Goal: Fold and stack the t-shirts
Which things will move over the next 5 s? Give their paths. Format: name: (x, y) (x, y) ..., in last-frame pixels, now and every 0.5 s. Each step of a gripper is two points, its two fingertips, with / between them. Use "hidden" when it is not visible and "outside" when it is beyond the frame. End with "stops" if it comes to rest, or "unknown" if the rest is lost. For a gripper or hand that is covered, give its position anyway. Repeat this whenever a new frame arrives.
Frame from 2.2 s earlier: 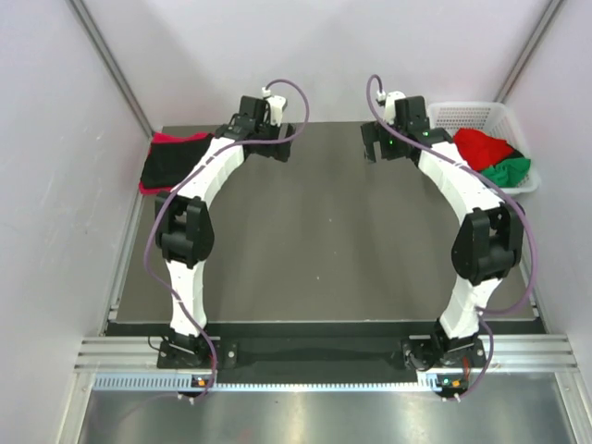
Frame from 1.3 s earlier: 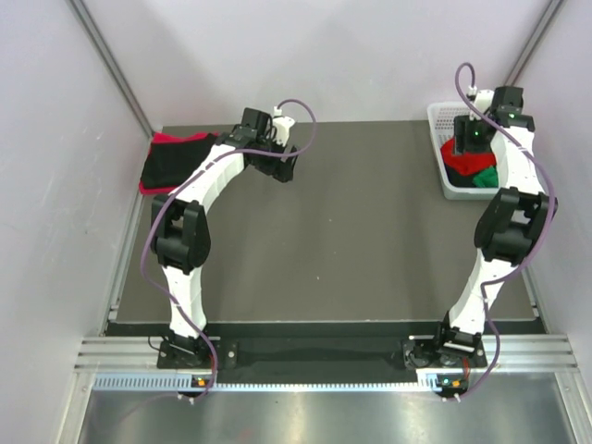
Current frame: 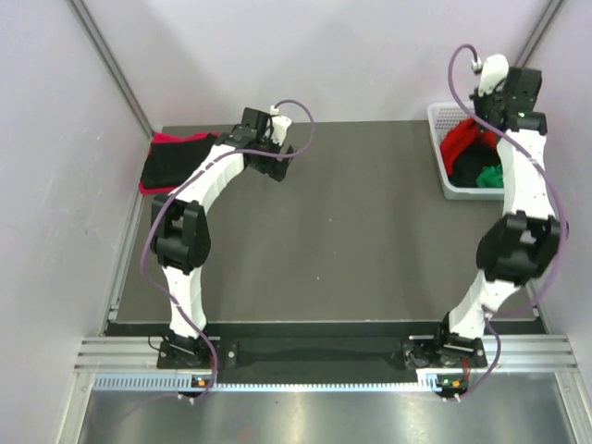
red t-shirt: (471, 142) (389, 143) (338, 193) (328, 213) (328, 213) (327, 200) (325, 183) (331, 220) stops
robot's left gripper: (259, 163)/(283, 176) (214, 151)/(243, 157) (215, 152)/(245, 158) (216, 155)/(245, 162) (213, 160)/(242, 167) (213, 159)/(242, 167) (217, 155)/(246, 163) (258, 193)/(277, 202) (280, 236)/(293, 248) (283, 236)/(294, 246) (290, 238)/(300, 251)
robot's right gripper: (480, 117)/(480, 117) (429, 57)/(429, 57) (376, 171)/(387, 159) (353, 246)/(356, 237) (350, 240)/(353, 234) (354, 209)/(354, 209) (362, 113)/(362, 113) (405, 170)/(405, 170) (401, 170)/(401, 170) (399, 174)/(399, 174) (400, 178)/(400, 178)

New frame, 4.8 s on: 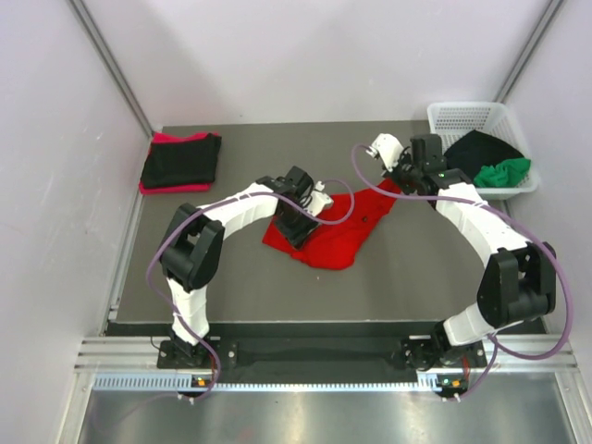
red t-shirt: (332, 225) (332, 225) (332, 225) (332, 224) (335, 218) (335, 218) (335, 218) (335, 218) (338, 208) (317, 180) (310, 215)
robot's left gripper: (289, 237)/(299, 249) (288, 242)/(295, 251) (291, 246)/(291, 246) (290, 232)/(290, 232) (277, 200)/(281, 206) (292, 242)/(298, 250) (295, 248)/(298, 253) (287, 232)/(287, 232) (248, 168)/(248, 168) (191, 95)/(191, 95) (247, 172)/(247, 172)
robot's right gripper: (400, 178)/(400, 178) (399, 178)/(399, 178) (400, 178)/(400, 178) (400, 177)/(400, 177) (402, 149)/(402, 149) (399, 161)/(399, 161) (399, 164)/(399, 164) (398, 164)/(398, 164) (401, 149)/(401, 149) (426, 122)/(426, 122) (389, 178)/(389, 178)

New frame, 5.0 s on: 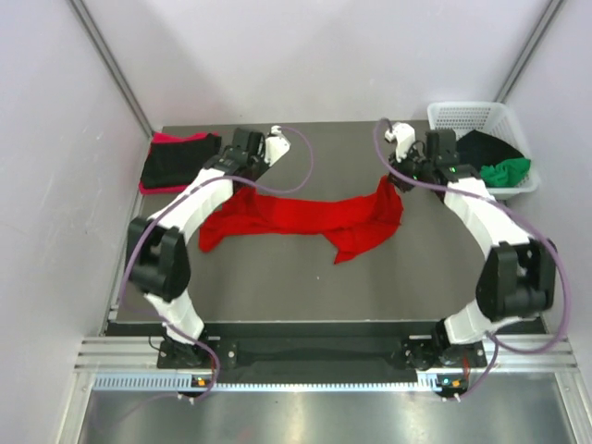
red t-shirt: (310, 216) (306, 215) (303, 214) (303, 214) (303, 214) (303, 214) (307, 208) (327, 176) (335, 162) (350, 192) (352, 240)
robot's left gripper: (247, 172)/(247, 172) (250, 153)/(250, 153) (253, 154)/(253, 154) (253, 155)/(253, 155) (254, 156)/(254, 156) (253, 155)/(253, 155) (250, 153)/(250, 153) (227, 88)/(227, 88) (172, 67)/(172, 67) (138, 80)/(138, 80) (174, 114)/(174, 114)
robot's right gripper: (389, 178)/(389, 178) (381, 158)/(395, 148) (401, 188)/(406, 185) (397, 207)/(401, 205) (398, 208)/(401, 207) (399, 209)/(401, 208) (400, 195)/(400, 195) (435, 74)/(435, 74) (466, 74)/(466, 74) (576, 101)/(576, 101) (505, 87)/(505, 87)

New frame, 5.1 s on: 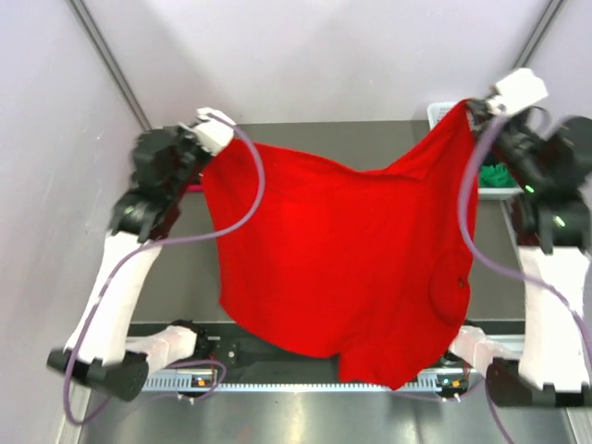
red t-shirt: (352, 254) (332, 246) (327, 227) (321, 207) (321, 209) (321, 211) (321, 221) (321, 225) (321, 227) stops
robot's left gripper: (198, 137)/(198, 137) (230, 169)/(230, 169) (227, 160)/(227, 160) (224, 135)/(224, 135) (226, 143)/(226, 143) (222, 151)/(222, 151) (218, 167)/(218, 167) (215, 170)/(215, 170) (215, 178)/(215, 178) (216, 193)/(216, 193) (209, 185)/(221, 196)
robot's right gripper: (470, 99)/(470, 99) (414, 132)/(414, 132) (391, 120)/(391, 120) (391, 104)/(391, 104) (391, 121)/(391, 121) (399, 128)/(399, 128) (404, 144)/(404, 144) (407, 156)/(407, 156) (406, 183)/(406, 183) (407, 182)/(407, 182) (404, 191)/(404, 191)

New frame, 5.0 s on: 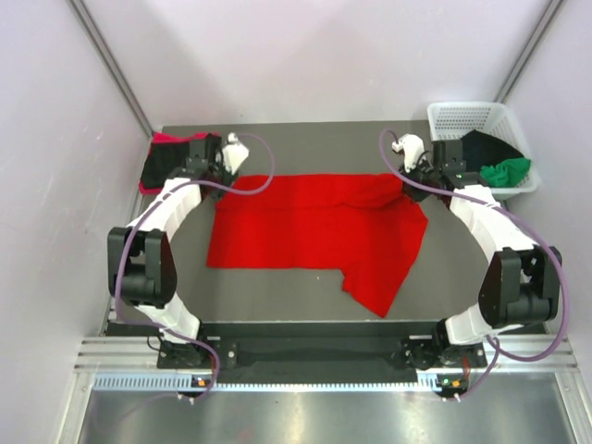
robot's left gripper: (208, 181)/(221, 191) (225, 188)/(230, 191) (228, 194)/(230, 196) (235, 195)/(238, 197) stops
robot's right gripper: (404, 191)/(404, 191) (401, 187)/(401, 187) (392, 173)/(407, 165) (384, 218)/(387, 214) (374, 211)/(377, 206) (364, 211)/(368, 204) (365, 208)/(366, 207) (368, 198)/(368, 198) (366, 220)/(366, 220) (379, 192)/(384, 188) (393, 203)/(398, 201)

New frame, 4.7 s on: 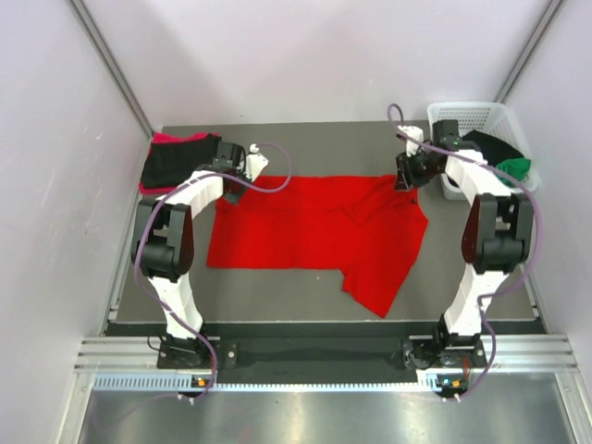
robot's right gripper: (394, 189)/(400, 186) (394, 196)/(399, 194) (393, 193)/(399, 191) (395, 197)/(395, 197) (402, 196)/(402, 196) (401, 223)/(401, 223) (401, 226)/(406, 224) (377, 212)/(379, 210) (362, 229)/(363, 225) (353, 225)/(355, 220) (354, 225)/(357, 219)

